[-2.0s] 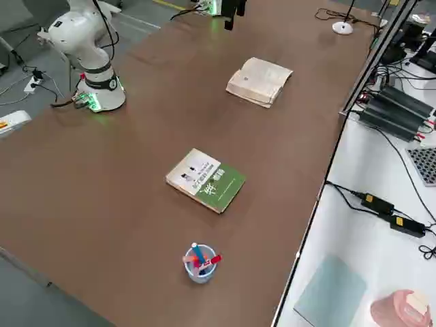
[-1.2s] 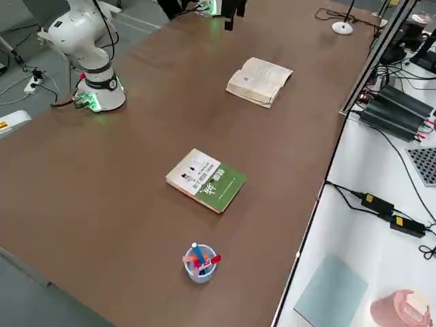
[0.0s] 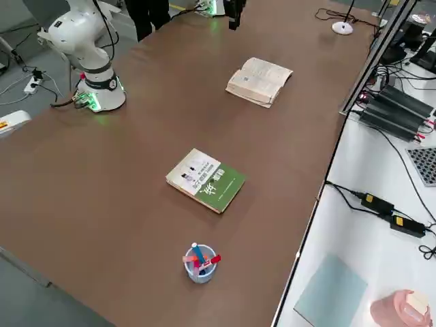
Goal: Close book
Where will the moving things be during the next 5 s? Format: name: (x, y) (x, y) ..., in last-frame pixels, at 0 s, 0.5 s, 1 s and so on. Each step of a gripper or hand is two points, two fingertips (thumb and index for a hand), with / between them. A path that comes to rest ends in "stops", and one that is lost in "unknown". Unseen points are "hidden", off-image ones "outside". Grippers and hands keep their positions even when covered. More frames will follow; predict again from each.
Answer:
human hand: outside outside outside outside outside outside (158, 15)/(162, 17) (137, 33)/(140, 36) (128, 37)/(129, 40) (119, 40)/(118, 44) (112, 42)/(109, 46)
robot's right gripper: (233, 29)/(236, 25) (236, 26)/(236, 26) (244, 28)/(244, 28) (250, 35)/(250, 35) (255, 43)/(255, 43) (258, 51)/(258, 51) (258, 58)/(259, 58) (260, 64)/(260, 63) (258, 70)/(258, 70) (257, 79)/(257, 79) (257, 86)/(257, 85)

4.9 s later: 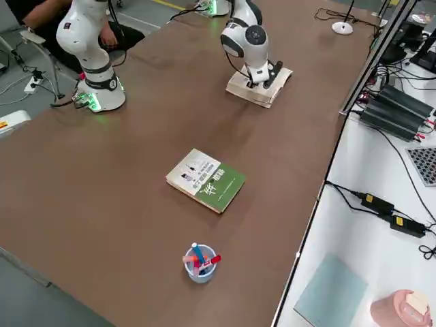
robot's left gripper: outside outside outside outside outside outside outside outside outside outside (296, 3)/outside
robot's right gripper: (257, 85)/(257, 84) (256, 88)/(256, 88) (255, 87)/(255, 87) (254, 88)/(254, 87) (254, 89)/(254, 89) (253, 93)/(253, 93) stops

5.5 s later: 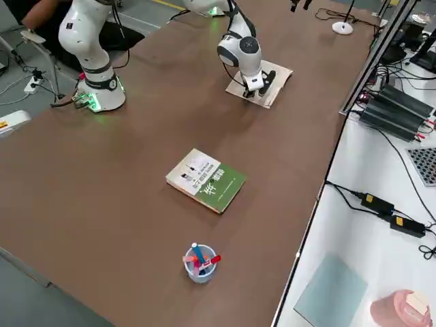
robot's left gripper: (293, 11)/(305, 9) (289, 23)/(302, 22) (287, 30)/(301, 30) (282, 34)/(295, 34) (278, 43)/(292, 43) (274, 48)/(288, 48) (273, 51)/(288, 52) (273, 54)/(289, 56) (271, 59)/(286, 61) (268, 60)/(282, 63) (266, 63)/(281, 67)

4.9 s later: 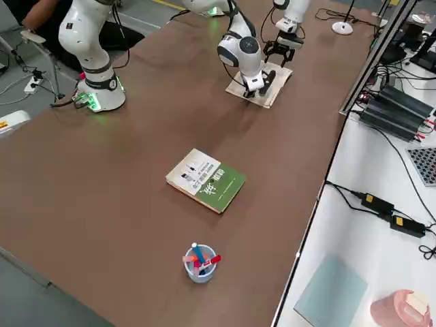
robot's left gripper: (266, 62)/(281, 66) (269, 62)/(283, 67) (273, 61)/(288, 66) (279, 61)/(293, 65) (280, 63)/(294, 67) (280, 66)/(294, 70) (280, 68)/(293, 72) (279, 70)/(292, 74) stops

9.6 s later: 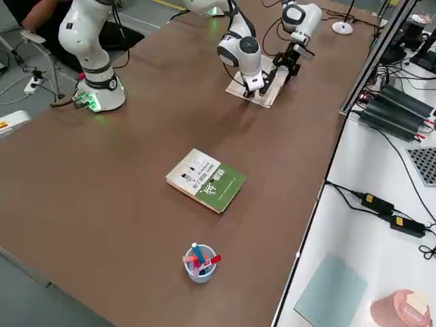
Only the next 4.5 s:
robot's left gripper: (274, 74)/(286, 80) (274, 73)/(285, 80) (274, 71)/(284, 79) (274, 70)/(284, 78) (275, 69)/(283, 78) (275, 68)/(283, 78) (275, 68)/(282, 77) stops

